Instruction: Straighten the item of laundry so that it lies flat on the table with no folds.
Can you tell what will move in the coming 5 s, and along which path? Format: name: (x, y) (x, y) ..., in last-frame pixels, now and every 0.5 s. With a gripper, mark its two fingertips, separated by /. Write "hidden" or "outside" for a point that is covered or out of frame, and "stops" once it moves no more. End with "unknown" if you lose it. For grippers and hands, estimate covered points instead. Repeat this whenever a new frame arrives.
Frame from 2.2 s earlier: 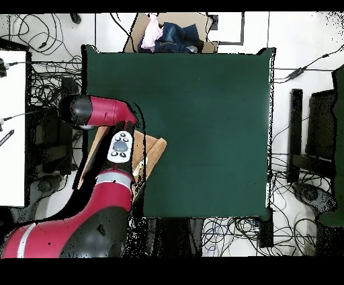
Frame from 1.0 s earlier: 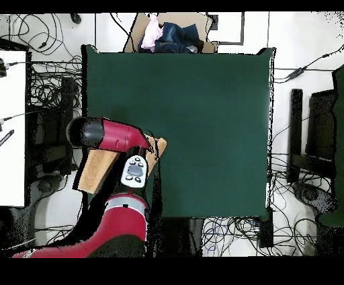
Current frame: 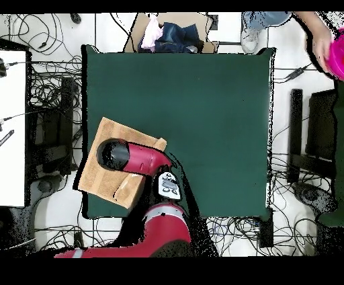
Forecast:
gripper: (118, 146)/(128, 150) (117, 149)/(127, 151) (125, 149)/(135, 152) (136, 145)/(145, 148) (136, 147)/(145, 150) (130, 157)/(139, 159) (134, 155)/(143, 156) (139, 150)/(148, 152) (134, 155)/(144, 156) (134, 154)/(144, 156) (139, 154)/(149, 156)

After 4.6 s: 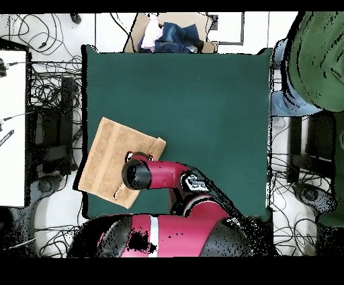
gripper: (134, 154)/(144, 156) (143, 154)/(152, 156) (146, 155)/(155, 157) (147, 156)/(156, 157) (155, 164)/(165, 166) (159, 169)/(169, 170) (143, 168)/(154, 170) (125, 171)/(135, 173) (120, 167)/(120, 167) (106, 165)/(106, 165) (104, 167)/(104, 167)

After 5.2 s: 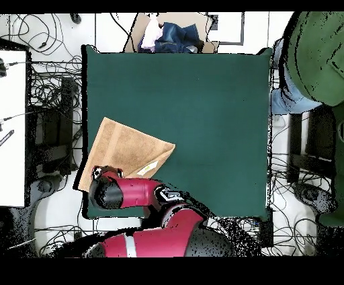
tan towel: (123, 161) (123, 161) (123, 161) (128, 161) (132, 161) (134, 162) (138, 164) (142, 166) (144, 167) stops
gripper: (108, 168)/(108, 168) (113, 173)/(113, 173) (114, 173)/(114, 173) (120, 174)/(120, 174) (126, 175)/(126, 175) (127, 175)/(127, 175) (133, 176)/(133, 176) (142, 180)/(142, 180) (147, 184)/(147, 184) (156, 187)/(156, 187) (160, 188)/(160, 188)

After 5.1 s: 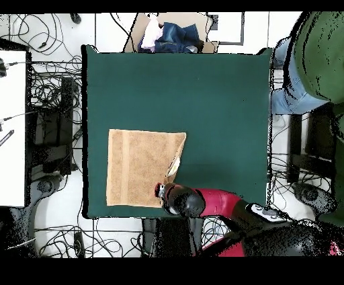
gripper: (160, 188)/(160, 188) (163, 187)/(163, 187) (175, 184)/(175, 184) (183, 178)/(183, 178) (184, 175)/(184, 175) (181, 174)/(181, 174) (166, 176)/(166, 176) (149, 179)/(149, 179) (150, 192)/(150, 192) (156, 201)/(156, 201) (166, 201)/(166, 201)

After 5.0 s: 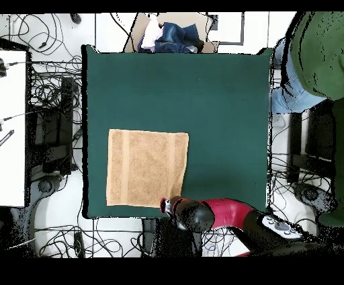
gripper: (166, 201)/(166, 201) (179, 198)/(179, 198) (156, 199)/(156, 199) (143, 202)/(143, 202) stops

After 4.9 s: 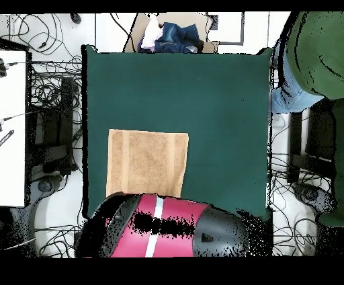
gripper: (144, 204)/(144, 204) (144, 203)/(144, 203) (143, 203)/(143, 203) (139, 203)/(139, 203) (134, 201)/(134, 201) (144, 200)/(144, 200) (157, 205)/(157, 205) (158, 206)/(158, 206) (158, 206)/(158, 206) (163, 201)/(163, 201) (168, 195)/(168, 195)

